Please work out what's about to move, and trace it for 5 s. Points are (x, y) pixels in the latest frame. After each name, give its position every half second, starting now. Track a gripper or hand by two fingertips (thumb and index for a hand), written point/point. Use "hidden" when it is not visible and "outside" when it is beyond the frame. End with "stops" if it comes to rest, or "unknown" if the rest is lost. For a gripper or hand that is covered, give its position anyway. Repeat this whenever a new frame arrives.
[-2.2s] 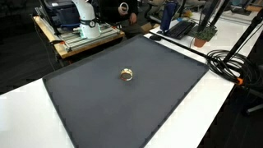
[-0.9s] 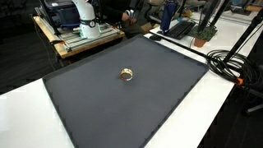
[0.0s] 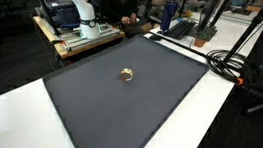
hand on the left: (129, 19)/(129, 22) (124, 20)/(126, 23) (121, 14)/(124, 17) (119, 14)/(121, 17) (120, 11)/(122, 14) (121, 16)/(123, 19) (119, 14)/(122, 17) (114, 12)/(116, 15) (114, 10)/(116, 13) outside outside
gripper: (135, 25)/(135, 27) (136, 40)/(131, 40) (138, 41)/(130, 41) (130, 52)/(121, 46) (128, 53)/(119, 47) (134, 60)/(122, 53) (136, 63)/(124, 56) (136, 67)/(123, 62) (135, 68)/(122, 63) (136, 69)/(122, 65) (134, 71)/(120, 67)

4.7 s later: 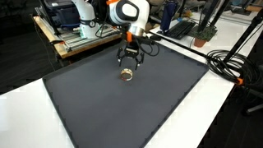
patterned tape roll: (127, 74) (127, 74) (127, 74) (127, 74) (126, 74) (126, 74) (127, 72) (127, 70) stops
gripper: (135, 70)/(121, 67) (134, 71)/(119, 68) (134, 73)/(119, 70) (135, 74)/(120, 71) (132, 76)/(120, 74) (131, 76)/(121, 74) (133, 73)/(122, 71) (133, 71)/(122, 69) stops

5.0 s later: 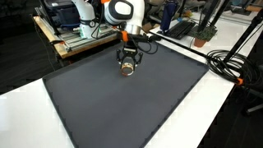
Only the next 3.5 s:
gripper: (133, 71)/(122, 69) (133, 71)/(122, 69) (132, 72)/(121, 70) (132, 75)/(122, 73) (133, 76)/(120, 73) (135, 72)/(121, 70) (140, 50)/(127, 51) (150, 25)/(137, 33)

